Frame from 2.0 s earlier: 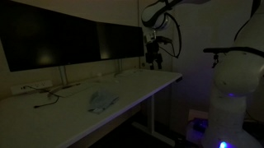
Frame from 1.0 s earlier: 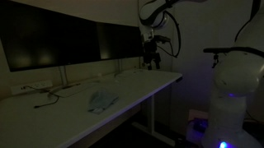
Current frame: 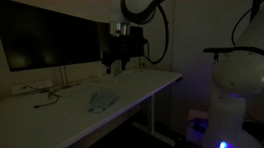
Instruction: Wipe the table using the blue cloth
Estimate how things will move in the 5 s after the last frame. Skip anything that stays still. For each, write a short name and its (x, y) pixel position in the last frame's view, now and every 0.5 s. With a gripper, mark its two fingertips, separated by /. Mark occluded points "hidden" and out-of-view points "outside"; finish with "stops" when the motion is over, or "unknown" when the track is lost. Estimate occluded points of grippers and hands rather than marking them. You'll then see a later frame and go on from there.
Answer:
blue cloth: (102, 101) (102, 101) (102, 101) (102, 101) (103, 103) (101, 107) (88, 115) (70, 125) (62, 124) (53, 123) (73, 112)
gripper: (123, 70)/(110, 73) (110, 81)/(96, 86) (102, 85)/(87, 91) (110, 87)/(97, 94) (114, 96)/(101, 104) (110, 102)/(103, 106) (97, 110)/(94, 112) (81, 117)/(78, 119) (51, 128)/(46, 130) (59, 116)/(56, 118) (84, 107)/(81, 109)

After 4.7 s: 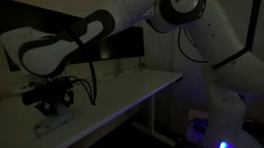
blue cloth: (55, 120) (83, 108) (112, 97) (131, 85) (149, 77) (155, 81) (150, 84) (140, 89) (132, 89) (127, 76) (129, 70)
gripper: (67, 112)/(64, 114) (93, 104)/(91, 106) (120, 95)/(119, 95) (137, 81)/(137, 81) (153, 77)/(153, 77) (158, 81)/(158, 81) (154, 85)/(154, 85) (142, 89)/(142, 89) (133, 93)/(132, 93) (126, 78)/(125, 78) (130, 74)/(129, 74)

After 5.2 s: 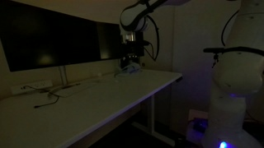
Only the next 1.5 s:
blue cloth: (131, 69) (131, 69) (131, 75) (130, 84)
gripper: (132, 72)/(132, 72) (132, 71)/(132, 71) (133, 70)/(129, 71) (135, 68)/(126, 70)

